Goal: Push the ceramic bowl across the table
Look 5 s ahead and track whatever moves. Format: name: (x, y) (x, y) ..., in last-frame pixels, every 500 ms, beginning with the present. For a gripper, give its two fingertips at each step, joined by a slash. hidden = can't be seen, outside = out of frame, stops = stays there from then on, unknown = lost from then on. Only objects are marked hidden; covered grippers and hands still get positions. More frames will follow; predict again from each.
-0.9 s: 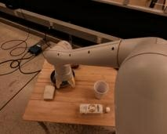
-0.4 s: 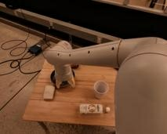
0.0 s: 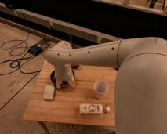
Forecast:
black ceramic bowl: (63, 77) (63, 77) (63, 77) (63, 77) (63, 77) (63, 77) (63, 77) (62, 77) (59, 74) (56, 72) (54, 70)
robot gripper: (58, 88)/(74, 87) (58, 88)/(74, 87) (58, 88)/(74, 87) (59, 89)/(75, 87) (63, 90)/(77, 86) (68, 91)/(80, 84) (72, 89)/(84, 83) (72, 87)/(83, 81) (69, 84)/(80, 80) (65, 82)/(76, 80) (61, 81)/(74, 79)

